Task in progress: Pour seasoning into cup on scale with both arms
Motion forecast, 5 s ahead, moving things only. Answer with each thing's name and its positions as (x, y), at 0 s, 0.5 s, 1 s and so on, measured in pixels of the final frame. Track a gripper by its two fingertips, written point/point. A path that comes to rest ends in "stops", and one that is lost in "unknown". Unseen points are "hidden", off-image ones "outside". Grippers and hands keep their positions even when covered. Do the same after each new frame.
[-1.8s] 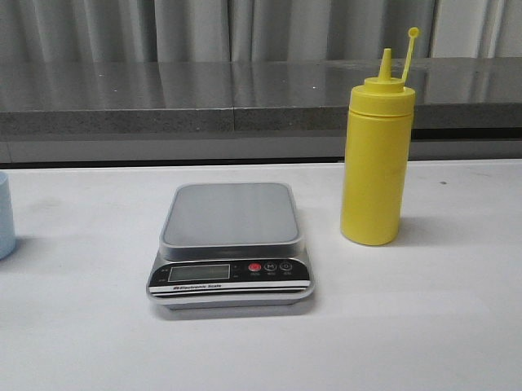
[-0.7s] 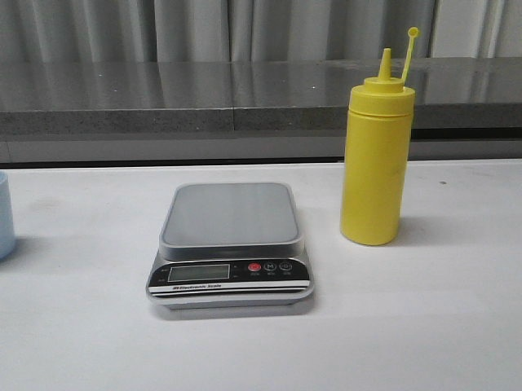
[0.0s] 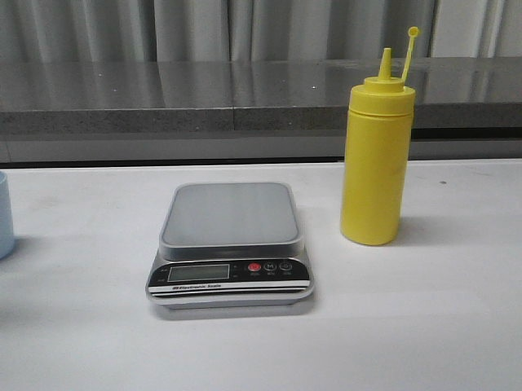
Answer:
light blue cup: (4, 215) (4, 215) (4, 215) (4, 215) (5, 210) (5, 206) (59, 179) (147, 138) (195, 136) (217, 161) (226, 171)
robot's left gripper: outside outside outside outside outside outside outside (103, 81)/(106, 81) (189, 119)/(192, 119) (200, 146)/(203, 146) (192, 151)/(211, 152)

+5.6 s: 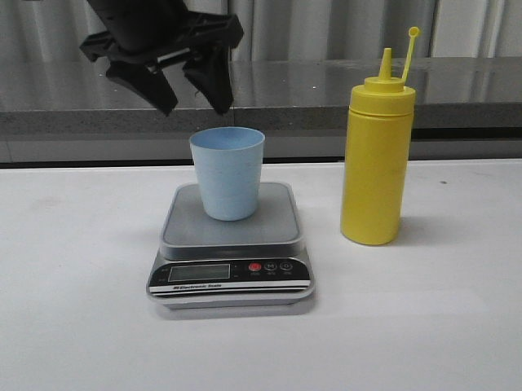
robot's left gripper: (173, 102)/(217, 100) (4, 52)/(55, 44) outside outside stops
robot's right gripper: outside outside outside outside outside outside outside outside outside (491, 67)/outside (428, 119)/(490, 107)

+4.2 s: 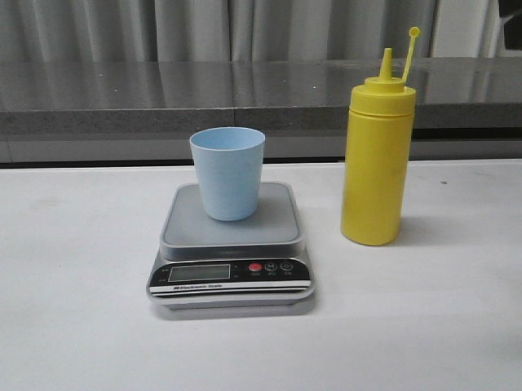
yellow squeeze bottle: (377, 158) (377, 158) (377, 158) (377, 158) (377, 158) (377, 158) (378, 147) (380, 102) (352, 72) (350, 69) (343, 75)
robot's right gripper: (520, 29)/outside (471, 80)/outside (410, 140)/(469, 129) (372, 163)/(423, 150) (352, 154)/(400, 144) (344, 142)/(389, 134) (345, 136)/(381, 127) (349, 97)/(380, 72) (317, 84)/(335, 44) (316, 92)/(319, 45) (319, 104)/(306, 57)

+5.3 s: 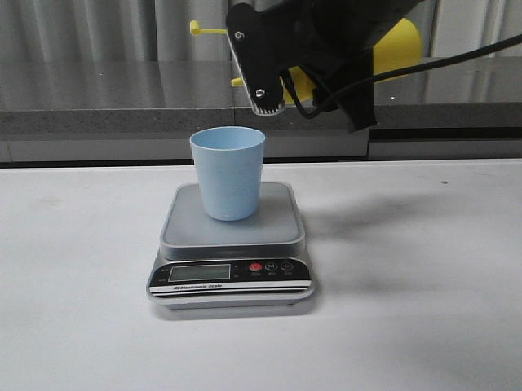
yellow squeeze bottle: (339, 62) (340, 60) (341, 66) (357, 62) (380, 71) (402, 102) (384, 138) (373, 157) stops
robot's right gripper: (313, 90)/(295, 44) (313, 88)/(295, 41) (307, 92)/(301, 42) (323, 60)/(350, 24) (348, 49)/(388, 41) (370, 81)/(412, 74) (350, 121)/(389, 114) (338, 144)/(375, 134) (330, 150)/(374, 136) (329, 151)/(374, 137) (347, 155)/(394, 141)

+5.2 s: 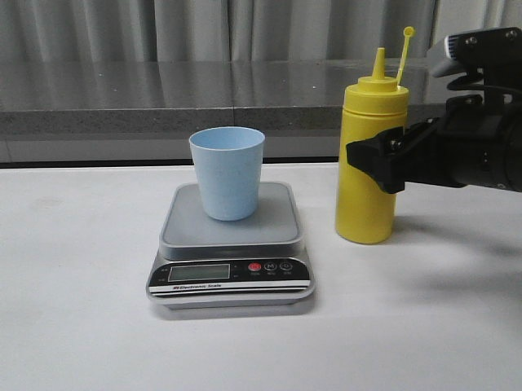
robot's right gripper: (356, 152)/(404, 139) (409, 102)/(468, 90) outside outside stops

